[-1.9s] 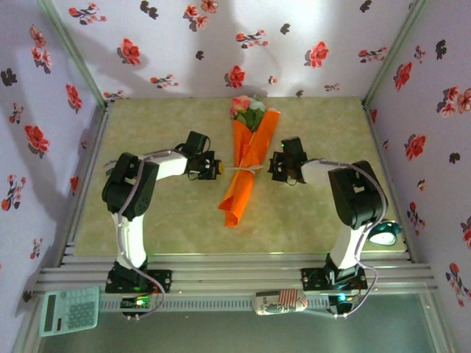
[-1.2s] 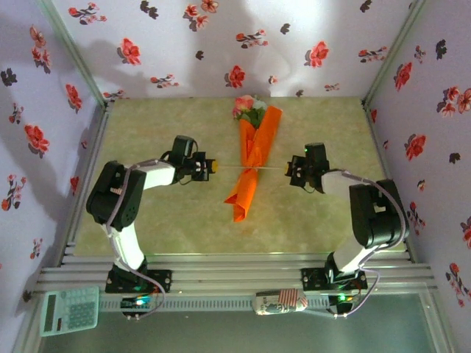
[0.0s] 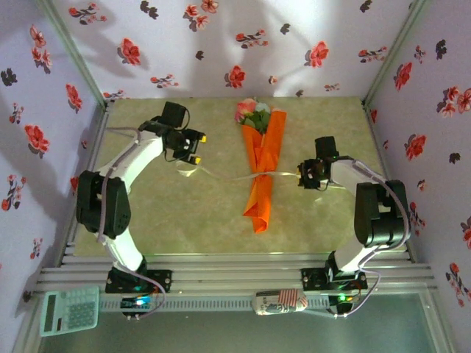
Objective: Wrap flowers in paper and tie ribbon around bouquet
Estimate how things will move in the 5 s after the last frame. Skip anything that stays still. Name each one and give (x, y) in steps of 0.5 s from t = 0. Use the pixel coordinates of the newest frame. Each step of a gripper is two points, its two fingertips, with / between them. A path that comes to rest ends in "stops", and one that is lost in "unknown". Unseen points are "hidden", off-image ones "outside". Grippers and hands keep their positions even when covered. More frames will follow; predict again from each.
cream satin ribbon: (258, 174) (258, 174) (258, 174) (258, 174) (258, 174) (258, 174) (268, 174) (275, 174) (280, 175) (286, 175) (283, 172)
robot's left gripper: (199, 158)/(204, 143) (198, 171)/(205, 160) (200, 173)/(206, 163) (205, 172)/(208, 167) (207, 173)/(213, 165) (216, 171)/(216, 171) (236, 158)/(236, 158) (258, 161)/(258, 161) (273, 155)/(273, 155) (271, 158)/(271, 158) (269, 160)/(269, 160)
robot's right gripper: (298, 175)/(298, 181) (295, 175)/(296, 182) (295, 175)/(296, 181) (295, 175)/(295, 182) (294, 175)/(295, 181) (294, 175)/(295, 182) (298, 173)/(300, 183) (302, 166)/(305, 176) (343, 159)/(347, 169) (351, 166)/(359, 175) (349, 173)/(355, 178)

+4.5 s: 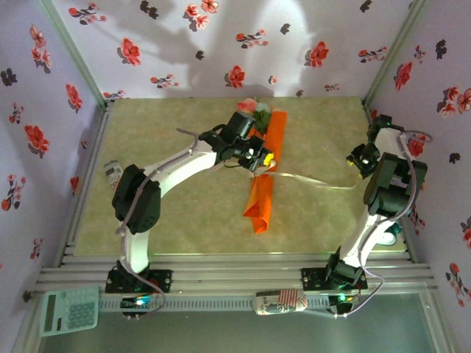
cream satin ribbon: (286, 175) (283, 172) (280, 169) (272, 167) (255, 165) (247, 166) (243, 169) (238, 176) stops
robot's left gripper: (271, 158)/(271, 158) (269, 160)/(269, 160) (265, 158)/(265, 158) (264, 159)/(264, 159) (268, 180)/(268, 180) (279, 182)/(279, 182) (275, 181)/(275, 181) (262, 153)/(262, 153) (247, 147)/(247, 147) (242, 149)/(242, 149) (242, 148)/(242, 148)
robot's right gripper: (351, 166)/(359, 175) (349, 173)/(355, 178) (341, 150)/(341, 151) (279, 115)/(280, 115) (226, 140)/(226, 140) (218, 158)/(218, 158) (228, 143)/(238, 147) (275, 143)/(282, 149) (245, 176)/(252, 181) (228, 179)/(238, 186) (234, 184)/(234, 184)

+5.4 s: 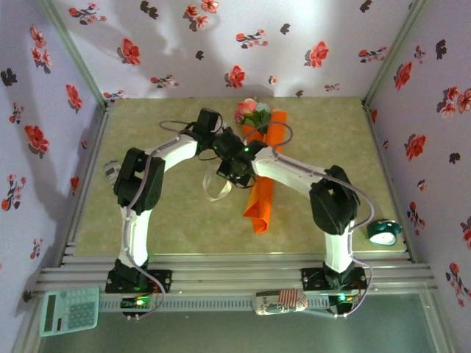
cream satin ribbon: (236, 176) (245, 176) (250, 178) (248, 178) stops
robot's left gripper: (243, 146)/(243, 146) (242, 148)/(242, 148) (244, 151)/(244, 151) (240, 158)/(242, 156) (229, 157)/(236, 151) (257, 166)/(266, 166) (253, 168)/(262, 170) (257, 165)/(268, 168) (262, 169)/(263, 169) (263, 166)/(263, 166) (265, 166)/(265, 166)
robot's right gripper: (230, 177)/(231, 177) (260, 182)/(261, 182) (282, 184)/(283, 184) (283, 179)/(283, 179) (281, 180)/(281, 180) (282, 182)/(283, 182) (279, 183)/(279, 183) (282, 181)/(282, 181) (278, 179)/(278, 180) (276, 180)/(276, 180) (273, 177)/(273, 177)

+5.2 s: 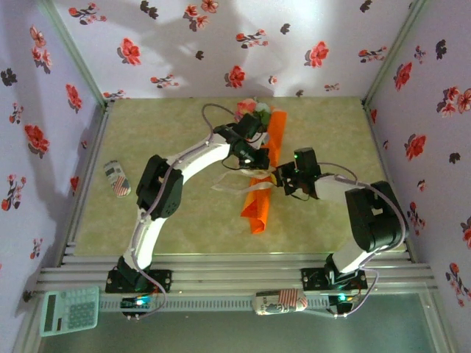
robot's left gripper: (266, 168)/(266, 168) (266, 172)/(266, 172) (266, 172)/(266, 172) (269, 176)/(269, 176) (268, 176)/(268, 176) (267, 177)/(267, 177) (267, 176)/(267, 176) (268, 172)/(268, 172) (257, 175)/(266, 173) (252, 185)/(256, 173) (259, 182)/(262, 168)
robot's right gripper: (273, 176)/(273, 177) (272, 169)/(272, 170) (271, 173)/(272, 176) (273, 173)/(273, 179) (274, 169)/(275, 181) (272, 164)/(272, 175) (268, 164)/(269, 173) (267, 165)/(267, 166) (270, 171)/(270, 172) stops

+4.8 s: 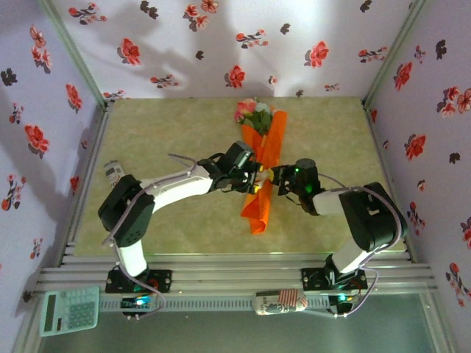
robot's left gripper: (257, 185)/(261, 171) (262, 184)/(265, 170) (262, 176)/(263, 171) stops
robot's right gripper: (269, 171)/(269, 171) (270, 174)/(270, 174) (269, 176)/(269, 176) (270, 172)/(269, 178) (269, 165)/(267, 174) (281, 171)/(280, 182) (276, 173)/(276, 173) (265, 177)/(265, 177) (265, 177)/(265, 177) (266, 164)/(265, 170) (266, 162)/(265, 172)

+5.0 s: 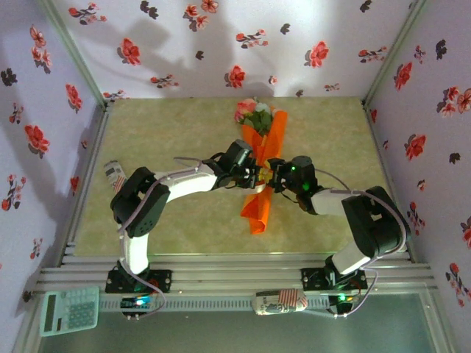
robot's left gripper: (261, 173)/(262, 172) (261, 176)/(261, 173) (258, 180)/(259, 169) (254, 177)/(256, 168) (258, 182)/(262, 171) (263, 183)/(265, 172) (263, 180)/(264, 175) (261, 175)/(261, 175) stops
robot's right gripper: (266, 163)/(265, 172) (264, 169)/(264, 170) (266, 174)/(266, 175) (266, 175)/(266, 175) (266, 177)/(266, 177) (266, 177)/(266, 178) (267, 178)/(267, 178) (269, 176)/(269, 179) (269, 180)/(269, 180) (270, 184)/(270, 184) (269, 185)/(269, 185)

